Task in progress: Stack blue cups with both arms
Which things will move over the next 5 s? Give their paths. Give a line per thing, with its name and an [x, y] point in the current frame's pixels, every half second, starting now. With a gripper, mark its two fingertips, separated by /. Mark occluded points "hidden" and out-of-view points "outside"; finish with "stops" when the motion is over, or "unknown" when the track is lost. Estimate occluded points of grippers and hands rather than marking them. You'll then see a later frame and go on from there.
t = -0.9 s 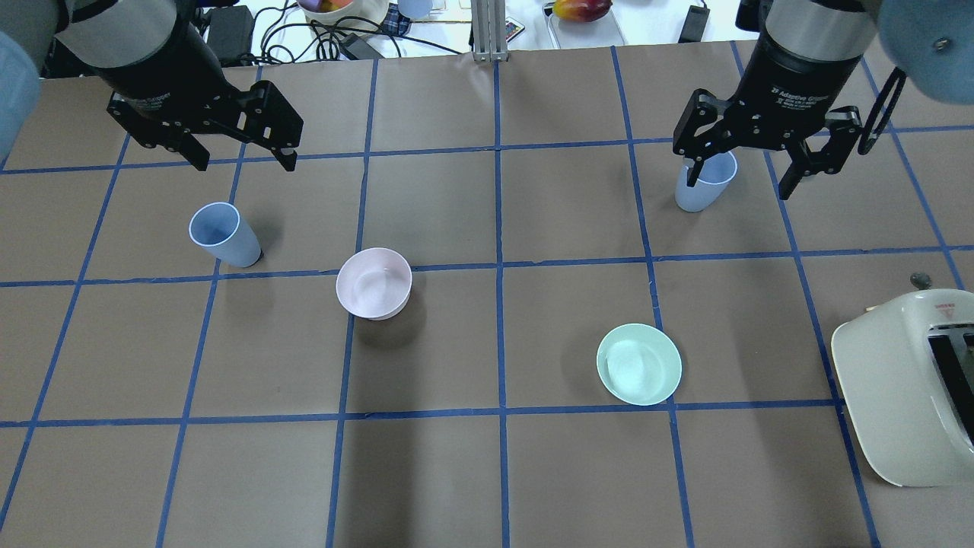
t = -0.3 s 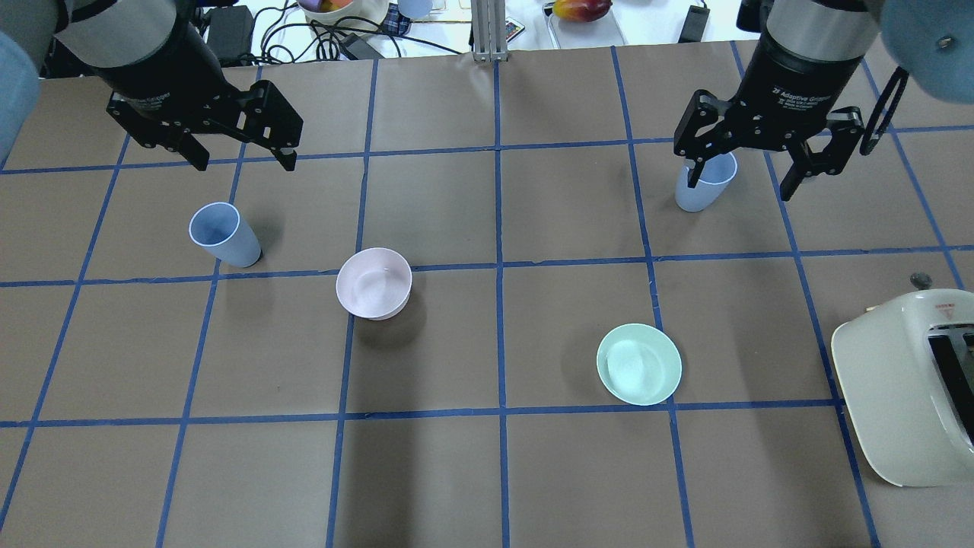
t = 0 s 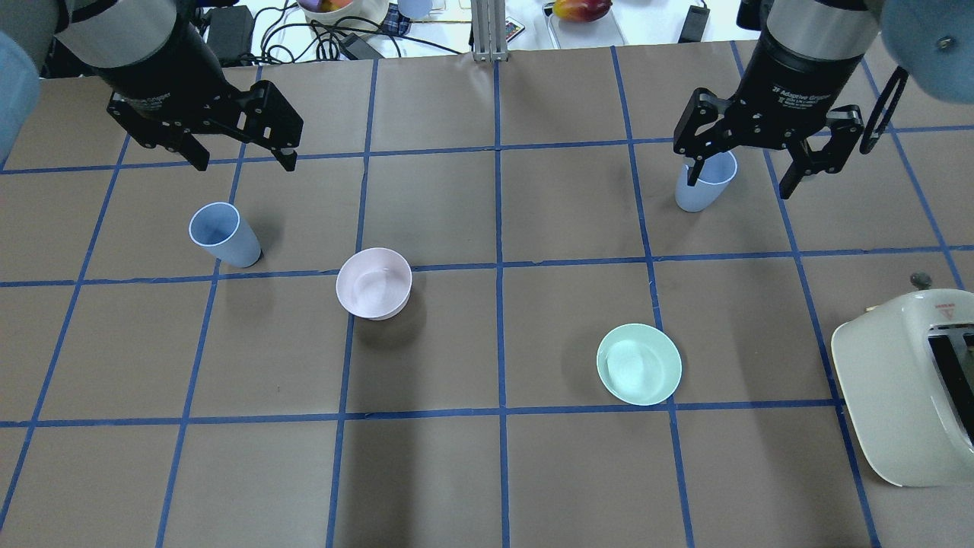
blue cup: [225, 234] [225, 234] [225, 234] [225, 234] [225, 234] [225, 234] [243, 213] [297, 198] [380, 212] [464, 225] [506, 228]
blue cup: [705, 177] [705, 177] [705, 177] [705, 177] [705, 177] [705, 177] [705, 177] [708, 175] [715, 170] [723, 165] [708, 149]
robot's left gripper: [209, 164]/[289, 163] [209, 164]/[289, 163] [207, 160]/[287, 160] [186, 165]/[255, 163] [198, 210]/[255, 205] [217, 235]/[257, 232] [242, 226]/[244, 226] [335, 171]/[338, 172] [461, 198]/[465, 198] [514, 221]/[517, 221] [499, 214]/[521, 214]
robot's right gripper: [693, 181]/[777, 193] [691, 178]/[775, 189] [690, 176]/[772, 186] [689, 155]/[768, 159] [743, 140]/[809, 139] [735, 144]/[793, 141] [723, 158]/[777, 156] [719, 169]/[768, 167] [737, 174]/[747, 174] [745, 168]/[748, 168] [741, 146]/[744, 146]

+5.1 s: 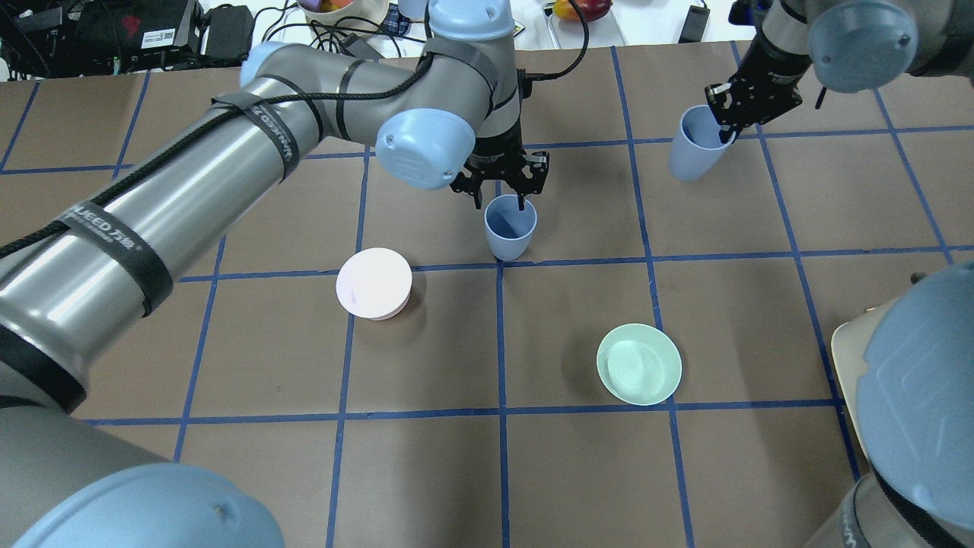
blue cup: [699, 142] [601, 137] [522, 169] [503, 204] [498, 205] [499, 201] [504, 194] [510, 187] [502, 216] [505, 208] [505, 207]
robot's left gripper: [481, 203]/[514, 204] [382, 177]/[450, 183] [271, 199]/[349, 198] [264, 193]/[339, 191] stops
robot's right gripper: [722, 138]/[725, 138] [630, 132]/[633, 132] [551, 166]/[555, 167] [529, 204]/[533, 205] [525, 204]/[529, 205] [526, 198]/[529, 199] [527, 191]/[531, 192] [535, 185]/[538, 185] [526, 177]/[558, 182] [540, 143]/[603, 154] [601, 138]/[673, 144]

